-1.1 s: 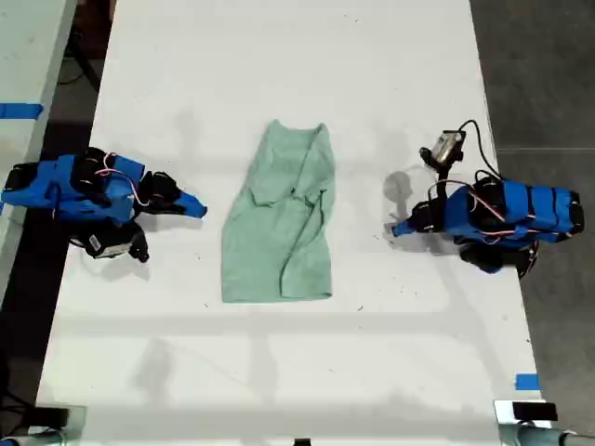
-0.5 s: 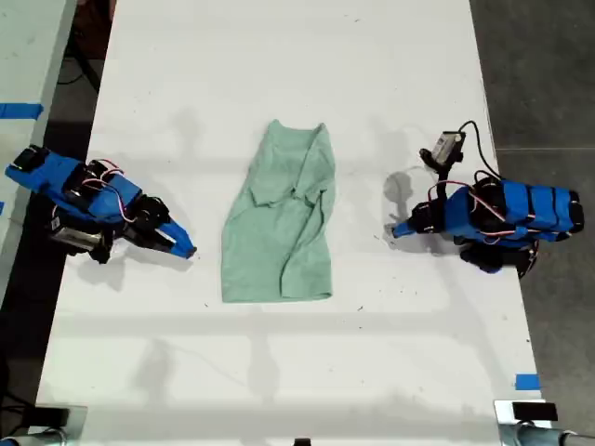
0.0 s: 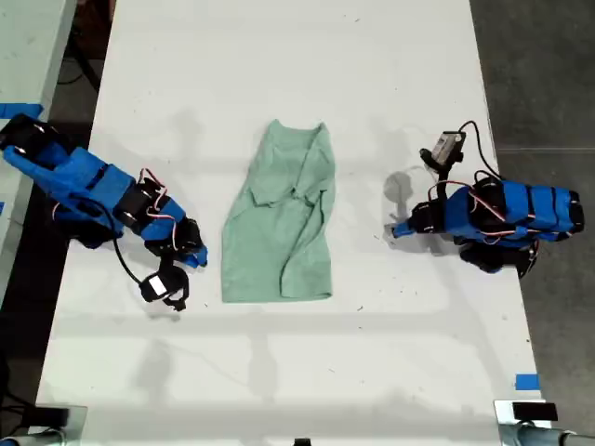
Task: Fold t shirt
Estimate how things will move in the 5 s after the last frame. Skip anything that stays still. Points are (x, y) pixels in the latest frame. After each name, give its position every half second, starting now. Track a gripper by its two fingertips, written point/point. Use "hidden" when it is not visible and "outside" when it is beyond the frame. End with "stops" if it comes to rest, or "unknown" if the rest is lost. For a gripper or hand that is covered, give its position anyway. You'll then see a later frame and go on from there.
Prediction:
robot's left gripper: (204, 268)/(205, 267) (222, 279)/(237, 279) (231, 273)/(235, 273) (223, 268)/(224, 268) (245, 273)/(246, 273) (276, 279)/(276, 279) (299, 269)/(300, 268) (306, 272)/(315, 273) (293, 257)/(294, 257) (223, 209)/(223, 209) (205, 205)/(205, 205)

